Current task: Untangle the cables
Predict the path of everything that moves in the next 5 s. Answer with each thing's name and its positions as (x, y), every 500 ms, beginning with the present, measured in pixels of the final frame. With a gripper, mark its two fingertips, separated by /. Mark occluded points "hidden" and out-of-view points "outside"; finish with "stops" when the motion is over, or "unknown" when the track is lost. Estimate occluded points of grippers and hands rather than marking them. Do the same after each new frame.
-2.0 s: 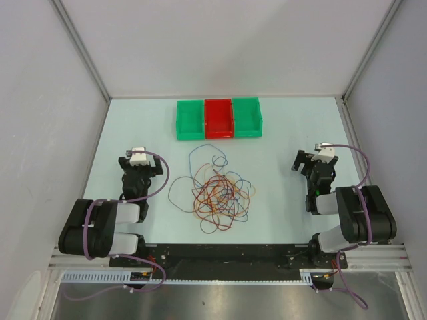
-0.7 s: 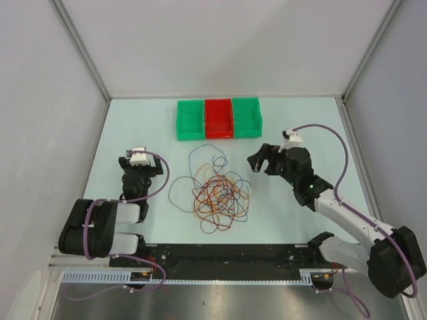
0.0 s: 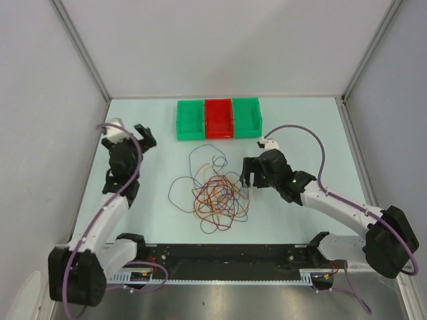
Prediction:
blue cable: (207, 164) (207, 164) (207, 164) (207, 163) (207, 158) (204, 123) (205, 114) (208, 118) (206, 121) stops
robot's left gripper: (126, 138)/(147, 129) (158, 170)/(176, 160) (179, 167)/(193, 163) (190, 166)/(191, 166) (192, 148)/(192, 148) (190, 99)/(190, 99) (194, 87)/(194, 87) (197, 95)/(197, 95) (196, 100)/(196, 100) stops
robot's right gripper: (241, 178)/(261, 176) (240, 177)/(260, 176) (240, 179)/(260, 177) (240, 179)/(260, 177) (232, 165)/(253, 162) (214, 147)/(232, 141) (202, 144)/(220, 134) (195, 152)/(208, 144) (191, 150)/(199, 145) (187, 151)/(200, 143) (191, 146)/(205, 139)

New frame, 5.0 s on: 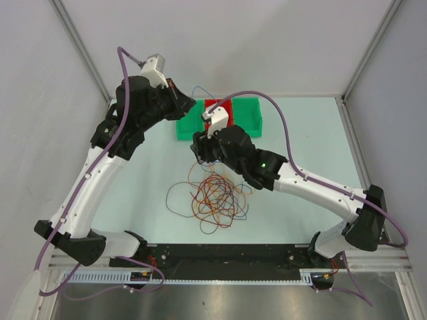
blue cable: (206, 123) (206, 127) (206, 144) (209, 153) hidden (238, 127) (240, 122) (240, 107) (241, 111) (242, 115) (242, 117)
robot's left gripper: (195, 101)/(195, 101) (197, 106)/(197, 106) (204, 136)/(204, 136) (194, 151)/(208, 150) (163, 174)/(184, 173) (157, 180)/(178, 179) (156, 180)/(177, 179) (152, 178)/(174, 175) stops
robot's right gripper: (191, 146)/(205, 139) (195, 146)/(195, 146) (191, 144)/(191, 144) (199, 123)/(199, 123) (211, 106)/(211, 106) (232, 75)/(232, 75) (237, 57)/(237, 57) (238, 46)/(238, 46) (236, 65)/(236, 65) (234, 87)/(234, 87) (237, 91)/(237, 91)

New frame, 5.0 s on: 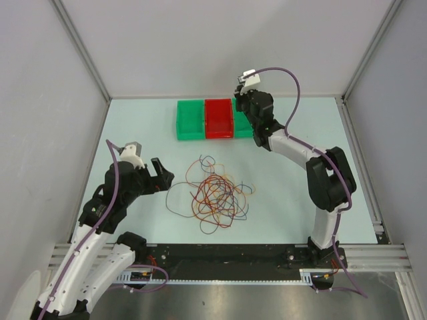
robot's left gripper: (151, 178)/(172, 175) (150, 178)/(171, 174) (150, 178)/(171, 174) (150, 178)/(171, 174) (150, 178)/(171, 174) (150, 178)/(171, 174) (149, 177)/(171, 173) (149, 177)/(171, 173) (156, 177)/(177, 172) (168, 193)/(188, 186) (169, 210)/(188, 200)
robot's right gripper: (237, 90)/(237, 90) (233, 89)/(233, 89) (241, 97)/(241, 97) (240, 106)/(240, 106) (234, 108)/(236, 107) (229, 114)/(240, 110) (219, 99)/(224, 98) (225, 116)/(231, 115) (218, 114)/(228, 118) (190, 112)/(205, 130) (188, 104)/(201, 126)

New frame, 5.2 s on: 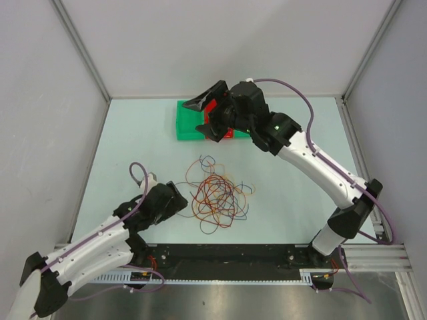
dark brown cable: (193, 206) (193, 206) (195, 205) (192, 194) (188, 179) (183, 165) (179, 170) (181, 170) (181, 171) (182, 170) (190, 139)
robot's left gripper: (168, 212)/(185, 201) (168, 216)/(184, 206) (179, 209)/(180, 209) (174, 169)/(174, 169) (161, 142)/(161, 142) (166, 151)/(166, 151) (167, 154)/(167, 154) (165, 154)/(165, 154) (164, 154)/(164, 154) (167, 166)/(167, 166) (166, 172)/(185, 175)
robot's right gripper: (184, 105)/(196, 126) (181, 106)/(193, 127) (191, 115)/(202, 134) (197, 123)/(207, 135) (194, 117)/(202, 121) (193, 158)/(202, 151) (188, 160)/(197, 156) (184, 162)/(190, 158) (187, 157)/(187, 157) (196, 130)/(196, 130) (203, 106)/(203, 106)

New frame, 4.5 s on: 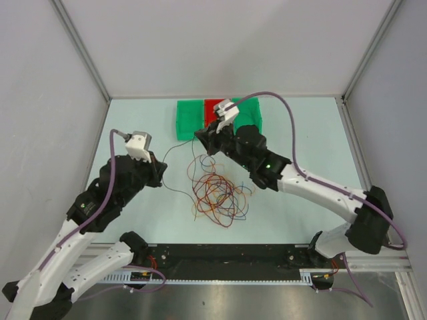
dark brown cable: (182, 171) (190, 140) (197, 109) (202, 76) (202, 72) (207, 71) (214, 70) (217, 69) (222, 68) (228, 65) (235, 62)
robot's left gripper: (166, 164)/(166, 164) (167, 173)/(185, 175) (152, 176)/(175, 178) (144, 171)/(167, 170) (49, 144)/(42, 166) (54, 130)/(46, 155) (62, 127)/(53, 156) (69, 124)/(61, 155) (77, 121)/(68, 152) (84, 123)/(73, 156) (85, 125)/(73, 161)
robot's right gripper: (195, 132)/(195, 132) (202, 109)/(202, 109) (203, 48)/(203, 48) (204, 9)/(204, 9) (208, 16)/(208, 16) (221, 0)/(221, 0) (225, 8)/(225, 8) (233, 8)/(233, 8) (239, 4)/(239, 4) outside outside

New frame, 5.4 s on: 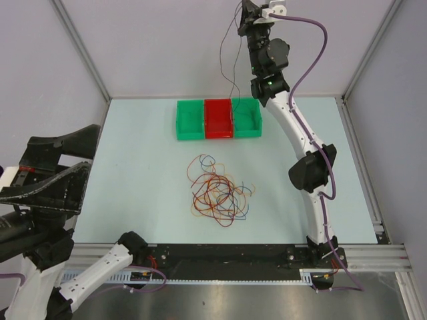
dark brown cable: (232, 63) (226, 69) (217, 79) (213, 88) (212, 100) (215, 107) (217, 113) (216, 115) (217, 117) (212, 119) (212, 125)
robot's left gripper: (96, 124)/(87, 157) (91, 123)/(88, 151) (128, 151)/(146, 148) (134, 181)/(157, 175) (131, 181)/(154, 176) stops
robot's right gripper: outside (233, 10)/(233, 10) (221, 23)/(221, 23) (218, 36)/(218, 36) (218, 66)/(218, 66) (228, 76)/(228, 76) (227, 91)/(227, 91) (220, 103)/(220, 103) (228, 115)/(228, 115) (222, 117)/(228, 119) (220, 121)/(226, 123)

